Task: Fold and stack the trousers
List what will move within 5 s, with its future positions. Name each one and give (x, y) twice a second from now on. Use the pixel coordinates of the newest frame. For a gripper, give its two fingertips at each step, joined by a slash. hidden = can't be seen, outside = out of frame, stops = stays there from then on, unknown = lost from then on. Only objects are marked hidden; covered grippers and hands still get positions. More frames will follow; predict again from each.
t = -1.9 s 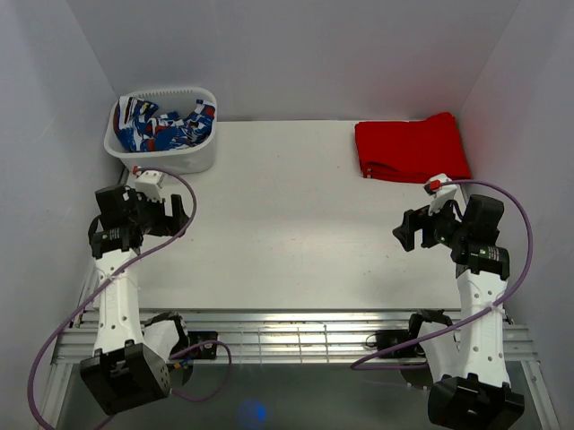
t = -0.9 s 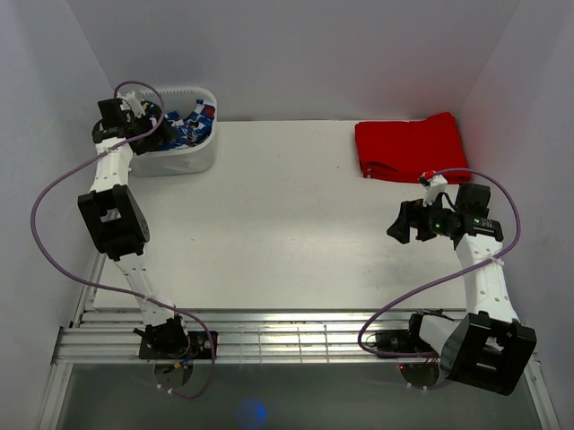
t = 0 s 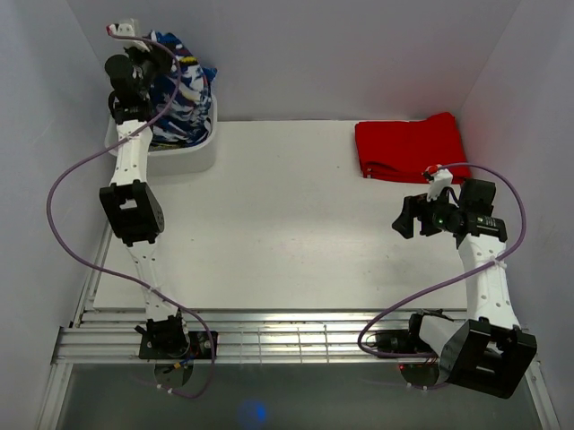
blue patterned trousers: (178, 99) (232, 88) (279, 217) (268, 241) (270, 245) (270, 245) (265, 233) (265, 233) (264, 233) (273, 233) (282, 233)
robot's left gripper: (173, 43)/(174, 43) outside (258, 146)/(259, 147) (210, 176)/(225, 172) (260, 198)/(278, 215) (251, 211)/(272, 224) (195, 146)/(224, 153) (264, 226)/(284, 239) (270, 237)/(281, 244) (269, 216)/(269, 217) (240, 223)/(243, 224)
robot's right gripper: (393, 224)/(417, 218) (396, 216)/(421, 207) (395, 220)/(419, 211) (382, 237)/(403, 225) (354, 234)/(374, 226) (344, 230)/(364, 223) (345, 229)/(362, 223) (335, 235)/(351, 230) (338, 231)/(339, 231) (364, 231)/(364, 231) (376, 232)/(393, 228)

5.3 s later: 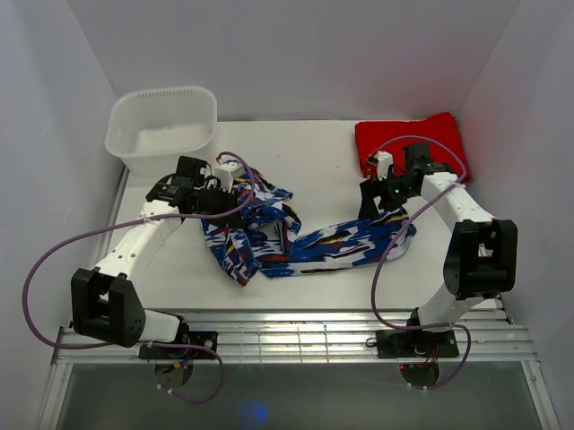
blue patterned trousers: (287, 233) (285, 232) (276, 231) (263, 232) (263, 235) (263, 237) (262, 239) (256, 232) (251, 227) stops
robot's left gripper: (241, 224)/(244, 225) (232, 216)/(234, 216) (171, 203)/(173, 202) (140, 229)/(142, 228) (124, 202)/(144, 208) (166, 224)/(181, 237) (167, 225)/(167, 225) (121, 194)/(121, 194) (108, 165)/(126, 163) (137, 228)/(155, 229) (139, 255)/(157, 255)
robot's right gripper: (358, 218)/(377, 208) (277, 239)/(286, 219) (338, 210)/(339, 209) (393, 214)/(394, 213) (400, 218)/(401, 217) (400, 214)/(401, 213) (405, 218)/(405, 217) (432, 218)/(433, 217) (421, 182)/(439, 163) (401, 248)/(415, 229) (397, 237)/(415, 222)

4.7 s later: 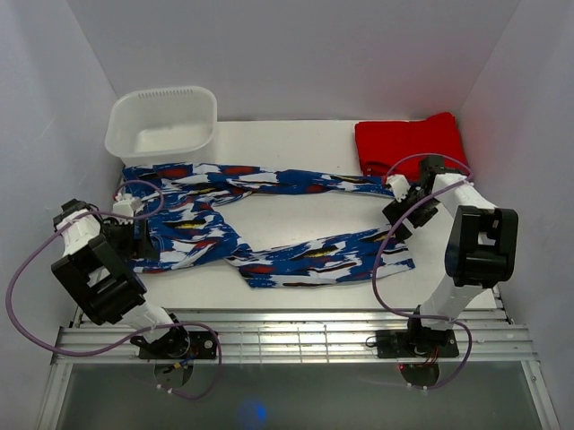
blue patterned trousers: (251, 227) (251, 226) (243, 218) (253, 218) (251, 219) (251, 218) (251, 217) (251, 220) (259, 226) stops
robot's left gripper: (140, 255)/(158, 255) (138, 262)/(155, 257) (142, 261)/(142, 261) (129, 256)/(129, 256) (125, 255)/(125, 255) (125, 255)/(125, 255) (125, 254)/(125, 254) (125, 254)/(125, 254) (125, 251)/(128, 250) (120, 254)/(128, 253) (131, 276)/(131, 276)
robot's right gripper: (398, 240)/(416, 225) (384, 245)/(392, 227) (415, 203)/(416, 202) (456, 262)/(466, 233) (435, 209)/(445, 183) (407, 225)/(417, 206) (413, 216)/(413, 215) (447, 250)/(459, 228) (491, 221)/(505, 193) (431, 246)/(442, 227) (445, 269)/(462, 254)

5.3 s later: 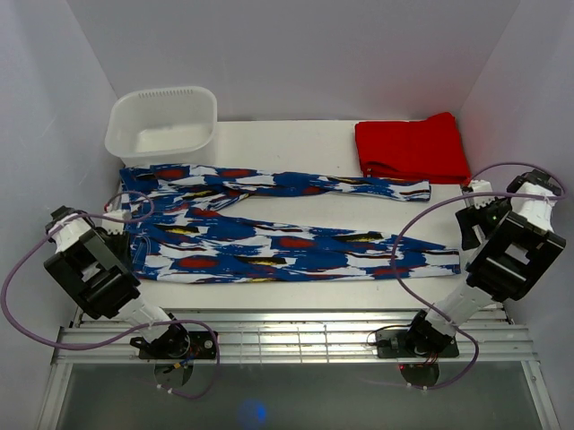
blue patterned trousers: (258, 230) (258, 229) (257, 233) (257, 238) (257, 242) (257, 242) (257, 243) (255, 233) (252, 218) (250, 207) (255, 221)
robot's left gripper: (123, 268)/(133, 269) (121, 261)/(132, 260) (121, 264)/(129, 263) (124, 271)/(131, 271) (118, 284)/(118, 284) (114, 278)/(123, 278) (109, 270)/(115, 281) (129, 291)/(134, 302) (121, 273)/(121, 273) (108, 197)/(108, 197) (123, 254)/(123, 254)
robot's right gripper: (462, 248)/(486, 239) (443, 244)/(444, 244) (449, 256)/(459, 250) (461, 237)/(484, 226) (438, 274)/(440, 273) (453, 268)/(460, 252) (449, 287)/(450, 263) (449, 292)/(450, 275) (451, 270)/(451, 269) (457, 178)/(457, 177) (448, 272)/(448, 269)

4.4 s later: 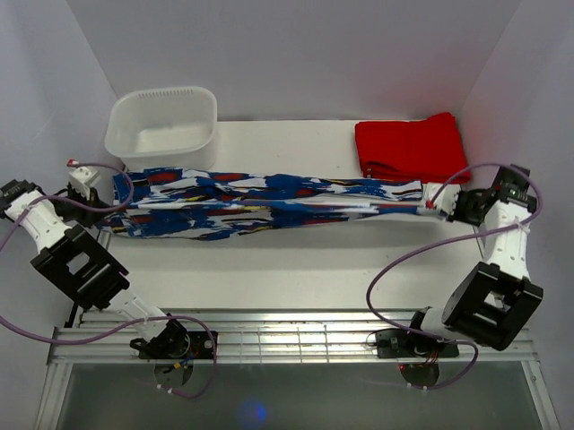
blue patterned trousers: (249, 204) (254, 218) (258, 232) (262, 245) (262, 249) (262, 252) (265, 253) (274, 254) stops
robot's left gripper: (112, 208)/(112, 208) (118, 277)/(120, 279) (89, 248)/(106, 265) (146, 262)/(154, 267) (133, 232)/(145, 243) (176, 213)/(187, 221) (178, 227)/(179, 228) (166, 244)/(166, 244) (148, 201)/(160, 210) (151, 202)/(160, 202) (137, 201)/(147, 197)
robot's right gripper: (456, 210)/(456, 210) (466, 281)/(471, 265) (481, 238)/(489, 212) (429, 263)/(435, 248) (439, 247)/(448, 227) (398, 204)/(407, 184) (409, 205)/(409, 204) (436, 203)/(436, 203) (441, 207)/(453, 199) (427, 221)/(435, 217) (416, 221)/(428, 216)

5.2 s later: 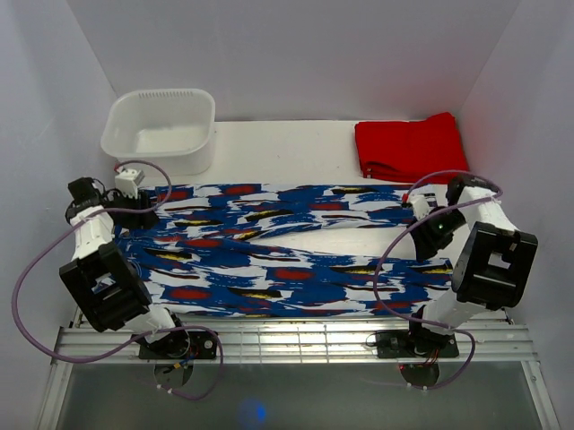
robot's left gripper: (145, 216)/(160, 219) (159, 250)/(170, 251) (159, 239)/(170, 239) (165, 199)/(175, 201) (169, 219)/(174, 220) (146, 188)/(156, 198) (147, 196)/(153, 207) (149, 204)/(151, 208) (150, 205)/(151, 209) (146, 200)/(147, 201) (118, 198)/(119, 199)
robot's right gripper: (418, 260)/(426, 253) (425, 279)/(431, 275) (431, 238)/(439, 232) (398, 200)/(404, 195) (408, 215)/(412, 209) (421, 204)/(432, 182) (420, 207)/(424, 184) (420, 206)/(422, 184) (417, 203)/(418, 196) (422, 197)/(422, 197) (449, 200)/(449, 200)

